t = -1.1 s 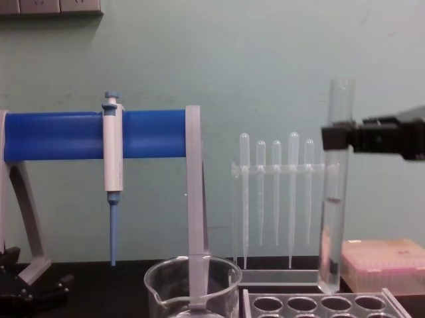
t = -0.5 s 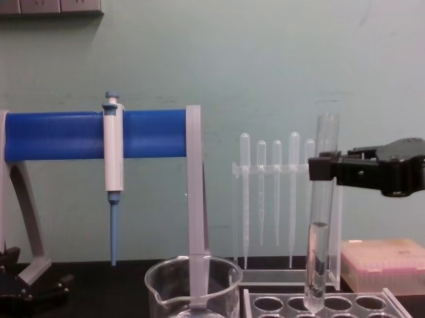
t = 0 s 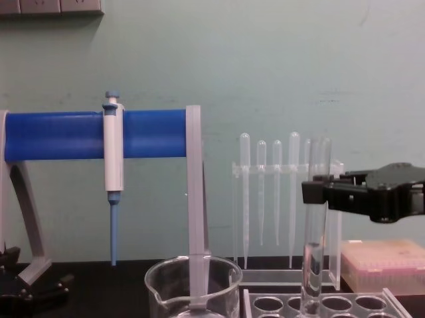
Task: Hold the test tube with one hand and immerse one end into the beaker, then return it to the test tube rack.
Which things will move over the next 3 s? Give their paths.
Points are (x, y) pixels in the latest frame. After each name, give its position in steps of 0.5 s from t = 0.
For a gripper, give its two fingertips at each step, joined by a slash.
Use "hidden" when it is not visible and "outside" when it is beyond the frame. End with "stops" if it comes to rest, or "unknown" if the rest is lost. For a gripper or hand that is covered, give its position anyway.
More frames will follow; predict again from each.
glass test tube: (315, 237) (314, 279) (318, 282) (322, 285) (324, 287) stops
robot's right gripper: (310, 194)/(316, 188) (307, 238)/(314, 231) (304, 252)/(311, 245) (296, 248)/(313, 231) (324, 149)/(362, 129) (418, 186)/outside outside

